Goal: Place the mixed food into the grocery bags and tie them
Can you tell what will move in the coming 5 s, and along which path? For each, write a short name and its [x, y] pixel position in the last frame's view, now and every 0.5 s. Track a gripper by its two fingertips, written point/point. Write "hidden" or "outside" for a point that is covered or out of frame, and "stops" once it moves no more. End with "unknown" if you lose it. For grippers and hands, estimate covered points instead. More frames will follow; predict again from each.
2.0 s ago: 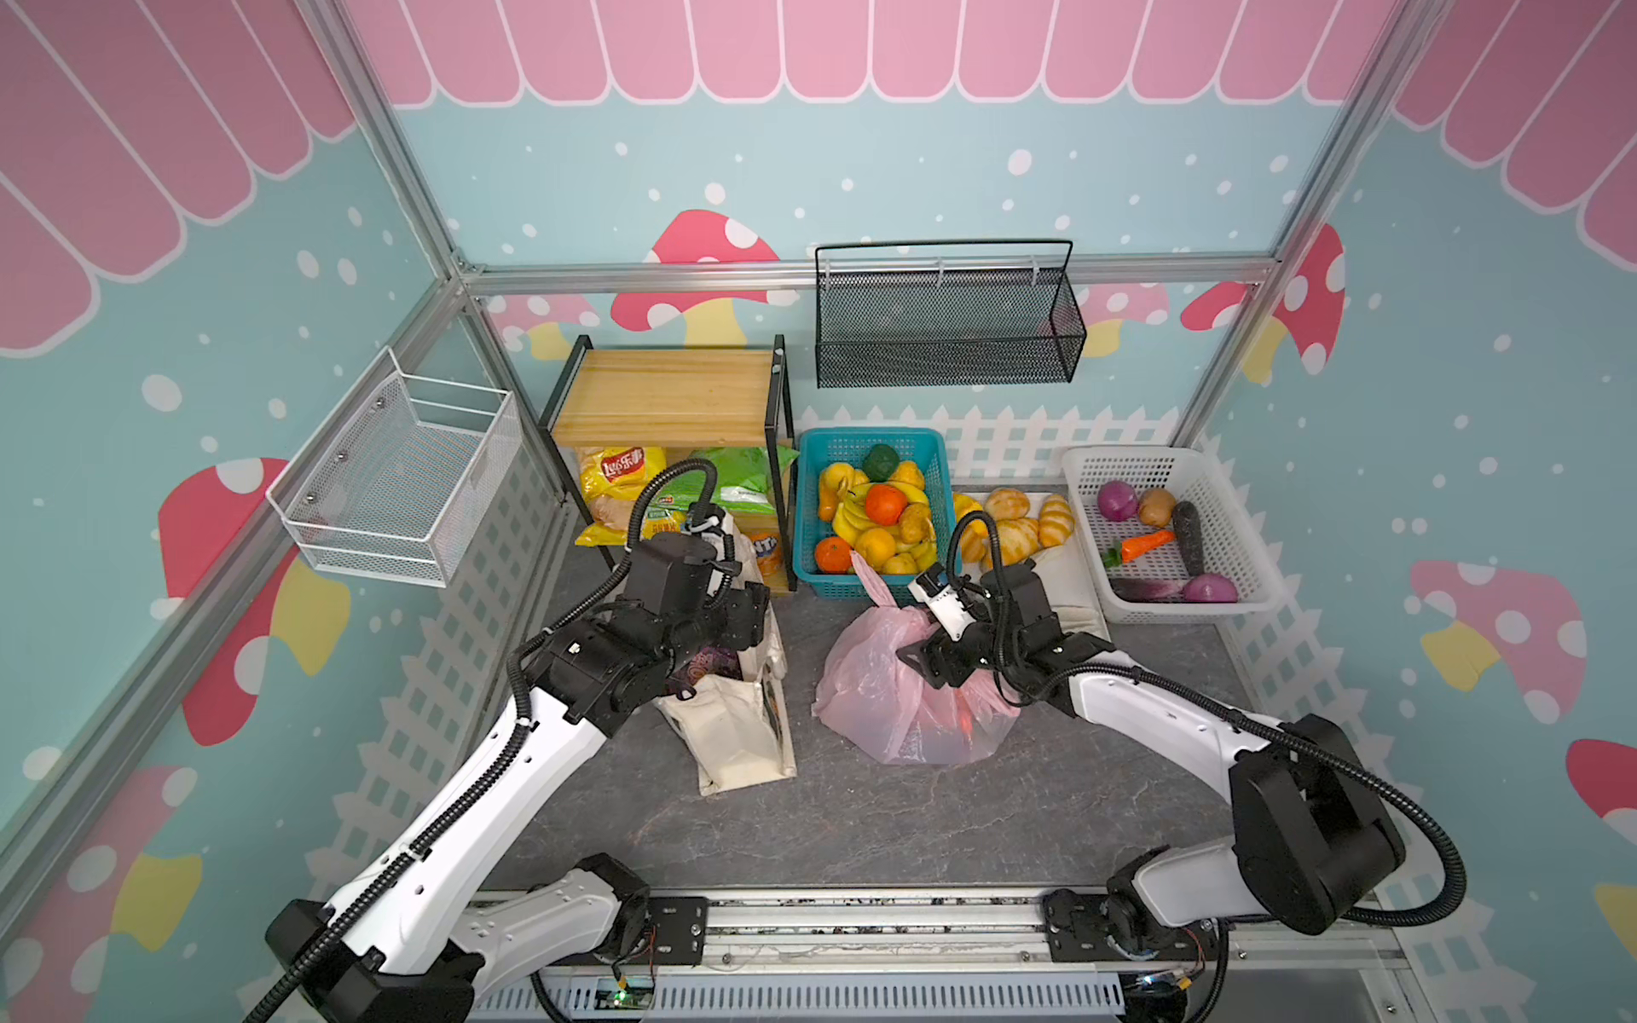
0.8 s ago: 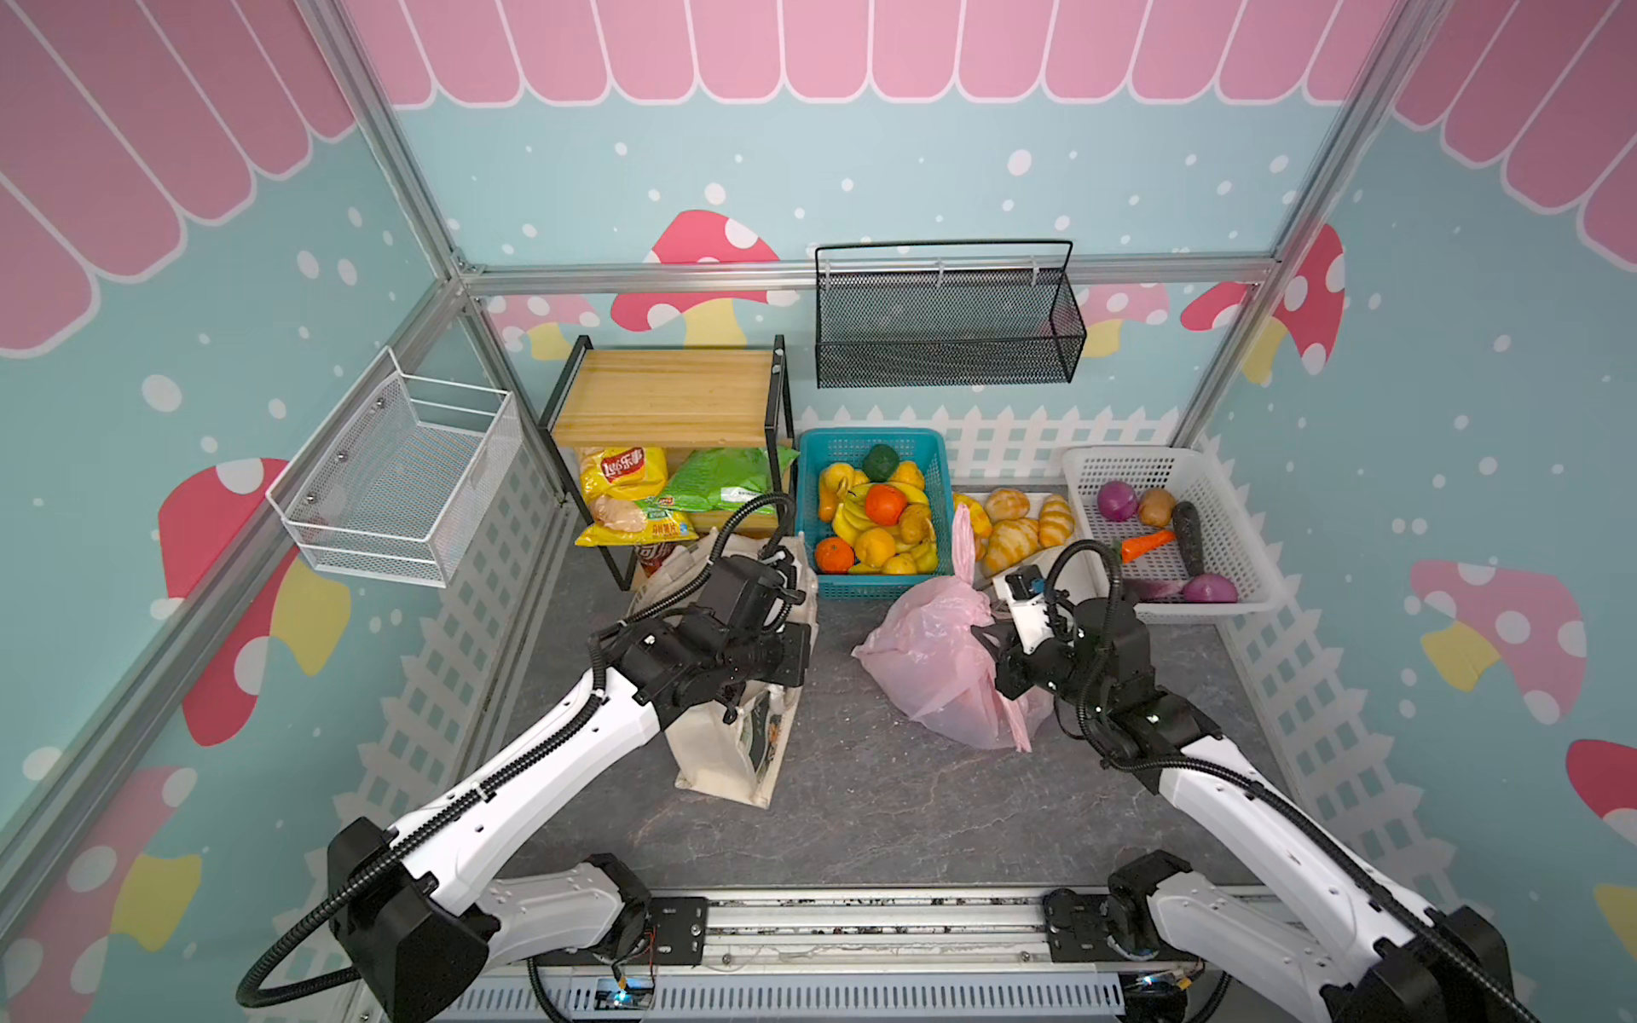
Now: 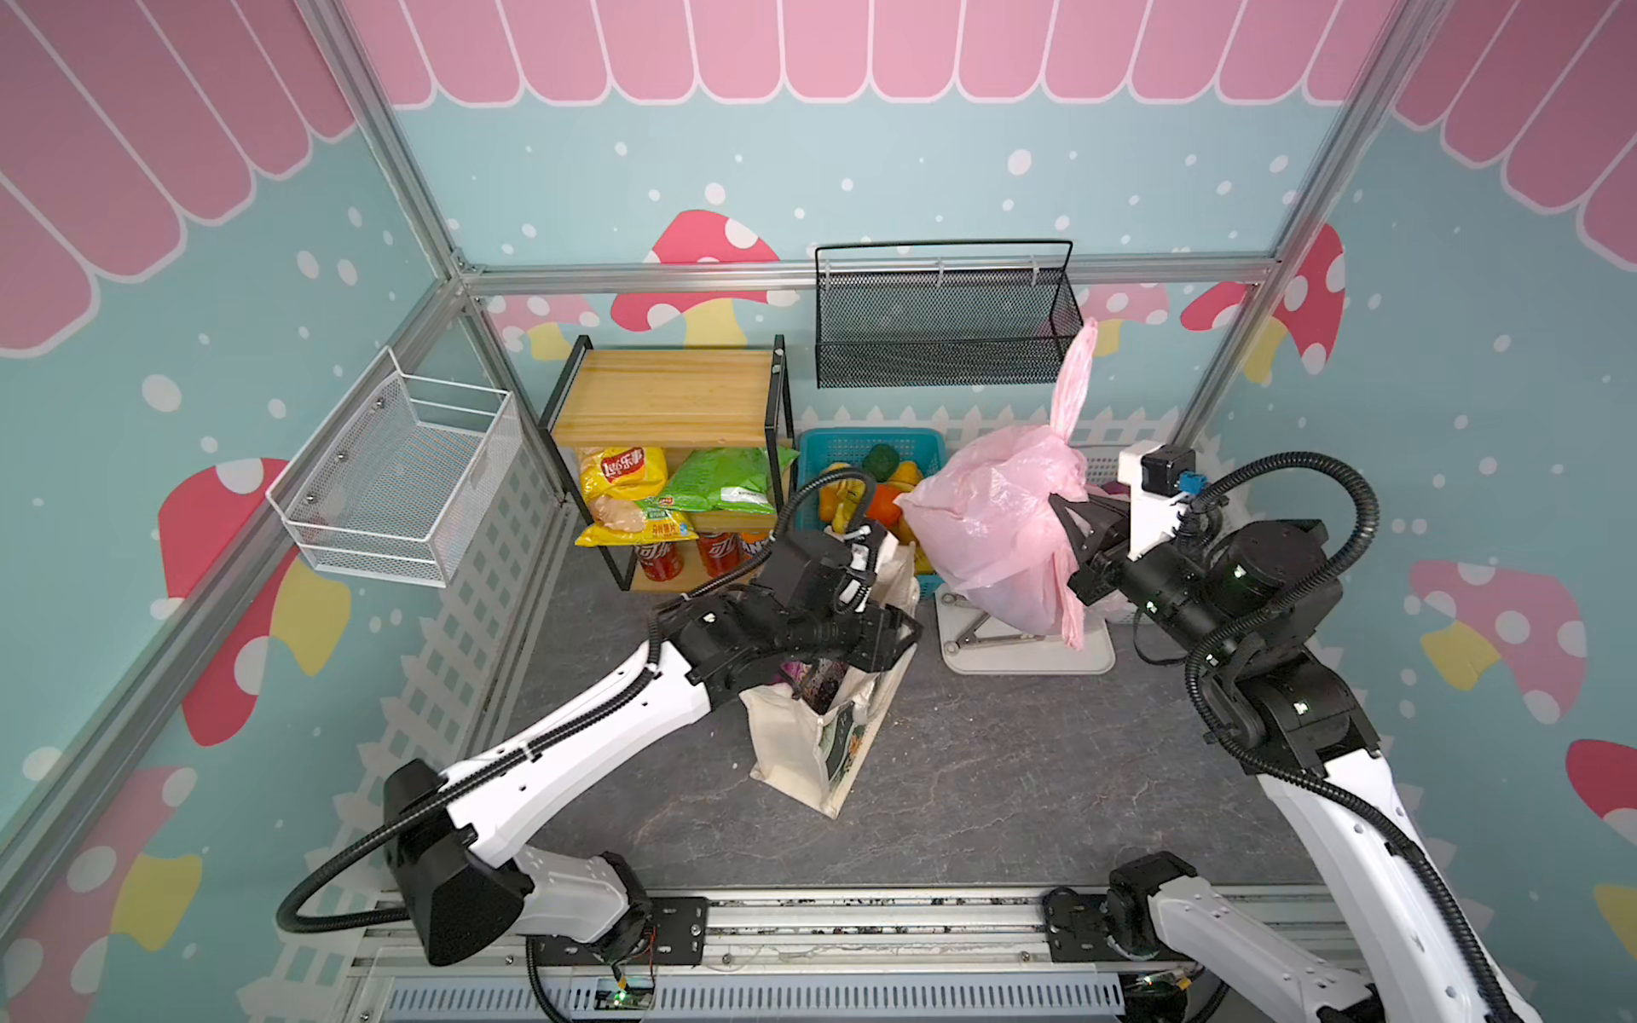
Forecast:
pink plastic bag: [1003, 522] [842, 532] [785, 570] [821, 585] [827, 586] [823, 591] [818, 598] [815, 612] [812, 616] [815, 617] [819, 629]
robot's left gripper: [889, 619]/[920, 631] [724, 627]/[762, 621] [752, 639]/[755, 638] [755, 638]/[758, 637] [761, 630]/[763, 629] [763, 622]/[765, 621] [764, 620]/[766, 619] [751, 618]/[753, 617] stops
robot's right gripper: [1055, 495]/[1056, 495] [897, 486]/[898, 485] [825, 516]/[825, 515] [872, 552]/[872, 551] [864, 556]/[865, 554] [854, 556]/[883, 505] [788, 622]/[804, 582] [808, 676]/[816, 644] [816, 682]/[824, 647] [810, 618]/[825, 575] [807, 620]/[823, 598]

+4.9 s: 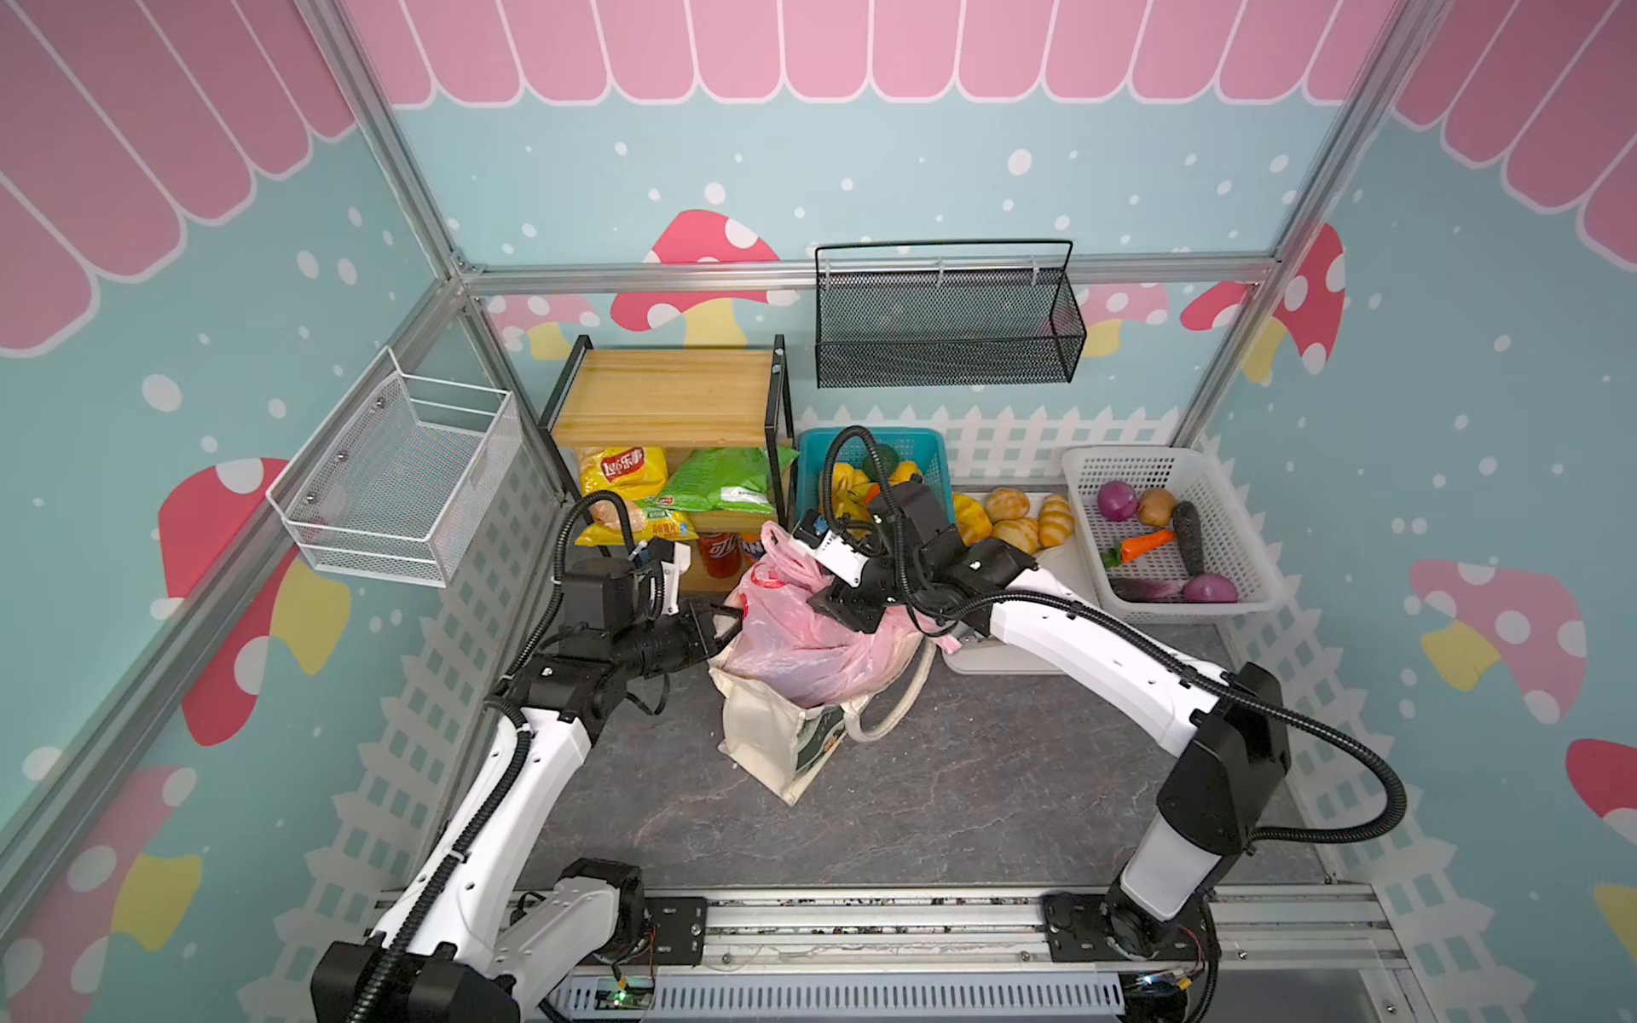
pink plastic bag: [818, 624] [822, 642] [824, 652] [826, 650] [831, 647] [830, 652] [833, 649] [836, 640] [861, 630] [884, 632] [867, 632]
cream canvas tote bag: [811, 688] [811, 681] [811, 677] [811, 676] [813, 675] [813, 675] [815, 673] [818, 670] [841, 666] [871, 665] [859, 668]
robot's left gripper: [744, 619]/[746, 618] [741, 617]/[743, 616] [742, 616]/[744, 615] [742, 616]/[744, 615] [743, 616]/[745, 615] [744, 615]/[746, 615] [743, 615]/[745, 614] [743, 614]/[745, 613] [767, 626]/[769, 626] [815, 654]/[825, 652] [711, 588]/[749, 584]
robot's right gripper: [810, 598]/[828, 573] [812, 650]/[826, 628] [814, 643]/[834, 608] [855, 650]/[873, 623] [834, 643]/[852, 612] [786, 602]/[800, 584] [805, 636]/[824, 613] [892, 595]/[937, 565] [945, 591]/[948, 590] [957, 563]/[967, 559] [967, 520]/[1022, 503]

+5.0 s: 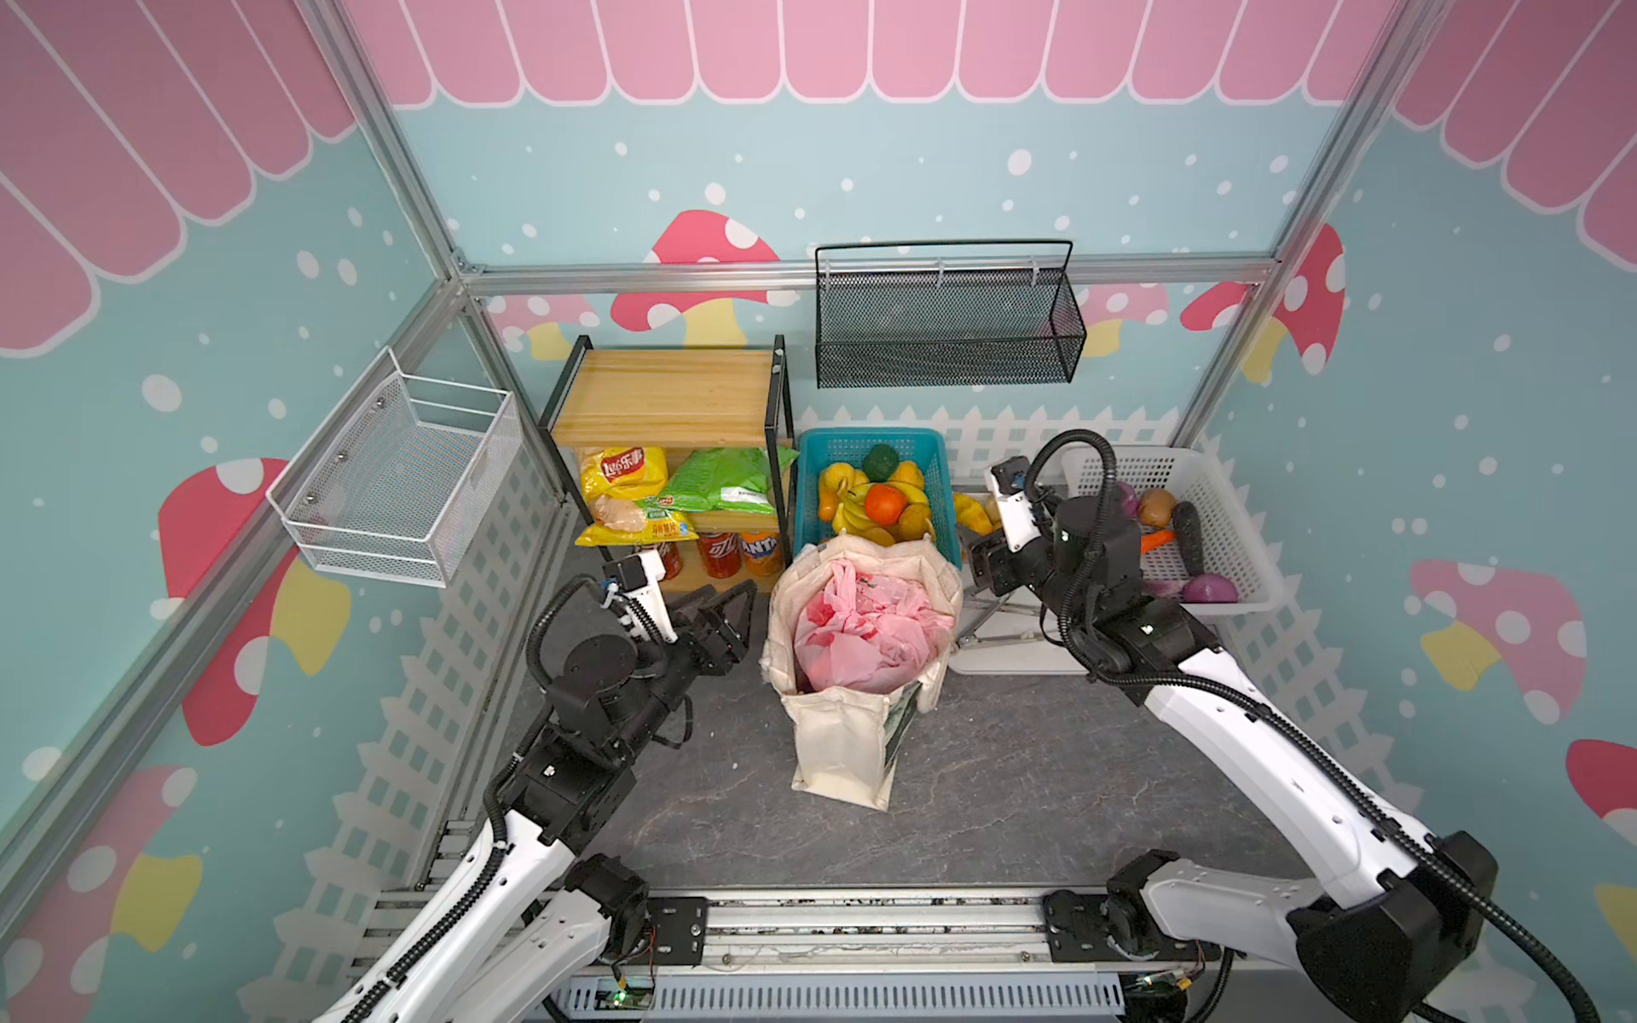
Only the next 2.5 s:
robot's left gripper: [719, 589]/[754, 585] [597, 597]/[661, 574] [609, 600]/[673, 588] [633, 622]/[693, 616] stops
robot's right gripper: [962, 522]/[1014, 505] [1044, 551]/[1118, 555] [1049, 628]/[1115, 630] [1072, 627]/[1138, 634] stops

